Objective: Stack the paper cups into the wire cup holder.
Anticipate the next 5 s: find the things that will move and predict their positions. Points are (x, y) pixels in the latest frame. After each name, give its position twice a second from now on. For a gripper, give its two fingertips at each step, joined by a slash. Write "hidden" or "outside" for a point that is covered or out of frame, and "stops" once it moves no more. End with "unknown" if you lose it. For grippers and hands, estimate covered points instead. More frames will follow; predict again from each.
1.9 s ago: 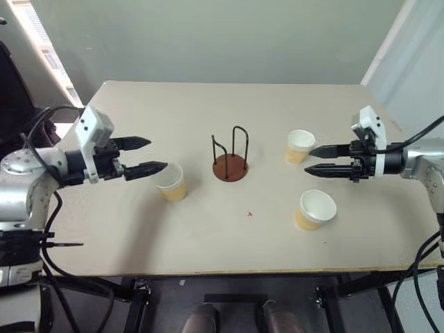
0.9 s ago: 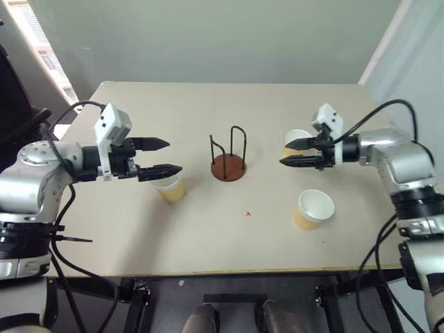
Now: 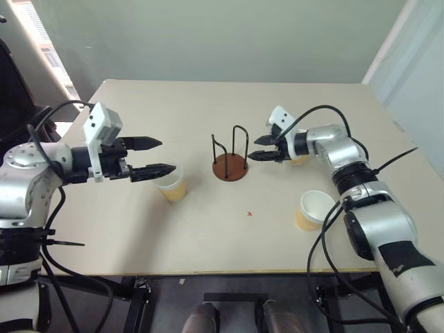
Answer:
wire cup holder with wooden base: (230, 157) (230, 157) (247, 163) (248, 188) (247, 194) stops
yellow paper cup: (299, 146) (299, 146) (299, 146) (299, 146) (299, 146) (299, 146) (299, 146) (299, 146) (299, 146) (289, 139) (279, 132)
left gripper: (162, 143)/(176, 167) (162, 143)/(176, 167) (171, 152)/(181, 178) (191, 173)/(193, 202) (200, 179)/(199, 209) (202, 176)/(202, 205) (202, 170)/(203, 199) (198, 166)/(201, 194) (196, 166)/(198, 194) (195, 160)/(197, 189) (195, 153)/(195, 184)
right gripper: (254, 142)/(247, 156) (245, 142)/(241, 148) (260, 150)/(258, 154) (261, 175)/(261, 179) (265, 181)/(264, 196) (282, 160)/(278, 182) (302, 134)/(294, 160) (304, 137)/(299, 162) (300, 146)/(298, 166) (293, 141)/(290, 156) (286, 136)/(283, 147)

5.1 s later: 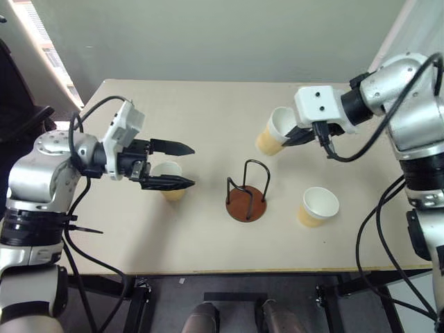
yellow paper cup: (277, 131) (260, 150) (254, 170) (250, 190) (250, 190) (250, 190) (250, 190) (250, 190) (250, 190) (253, 190) (258, 190)
yellow paper cup: (170, 182) (170, 182) (170, 182) (170, 182) (170, 182) (170, 182) (174, 173) (178, 162) (213, 148) (232, 160) (247, 151)
left gripper: (195, 152)/(195, 182) (187, 131)/(187, 164) (185, 129)/(187, 162) (182, 132)/(187, 164) (176, 161)/(178, 197) (173, 167)/(172, 200) (175, 166)/(177, 191) (177, 164)/(183, 178) (207, 148)/(216, 163) (224, 158)/(231, 175) (238, 148)/(246, 167)
right gripper: (285, 135)/(282, 145) (271, 155)/(268, 165) (263, 165)/(262, 178) (251, 136)/(255, 168) (269, 139)/(268, 166) (274, 138)/(275, 170) (282, 146)/(286, 179) (291, 155)/(298, 189) (304, 160)/(313, 192) (315, 149)/(321, 184) (319, 147)/(324, 183)

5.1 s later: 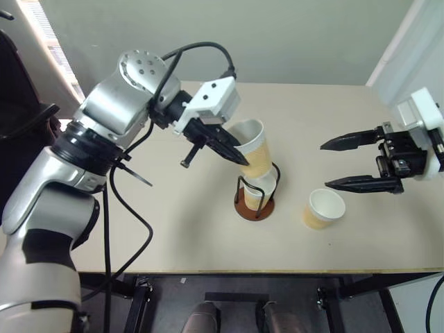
wire cup holder with wooden base: (256, 194) (260, 194) (262, 194) (266, 195) (266, 194) (264, 192) (261, 192) (255, 191) stops
yellow paper cup: (259, 190) (264, 191) (265, 191) (269, 191) (269, 191) (266, 189) (263, 189) (258, 188) stops
yellow paper cup: (250, 148) (257, 148) (263, 150) (266, 155) (269, 160) (267, 169) (263, 174) (258, 184) stops
left gripper: (241, 144)/(249, 164) (250, 146)/(256, 164) (257, 150)/(262, 166) (259, 157)/(263, 171) (264, 162)/(267, 176) (262, 170)/(264, 185) (263, 168)/(262, 186) (274, 140)/(263, 171) (245, 103)/(244, 137) (212, 120)/(211, 153) (204, 122)/(204, 154)
right gripper: (320, 148)/(325, 184) (319, 148)/(323, 183) (318, 149)/(321, 185) (317, 149)/(319, 185) (319, 149)/(322, 185) (332, 151)/(334, 185) (336, 149)/(337, 182) (335, 153)/(335, 185) (330, 171)/(327, 200) (329, 194)/(329, 222) (321, 203)/(322, 221)

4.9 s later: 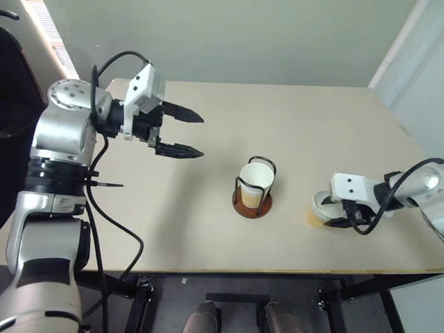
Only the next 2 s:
yellow paper cup: (327, 209) (320, 198) (300, 183) (277, 178) (255, 172)
left gripper: (204, 121)/(204, 154) (202, 123)/(203, 155) (201, 134)/(200, 166) (202, 141)/(199, 173) (203, 147)/(199, 180)
right gripper: (321, 203)/(323, 224) (323, 200)/(318, 209) (303, 186)/(301, 196) (279, 181)/(281, 191) (255, 176)/(261, 186)

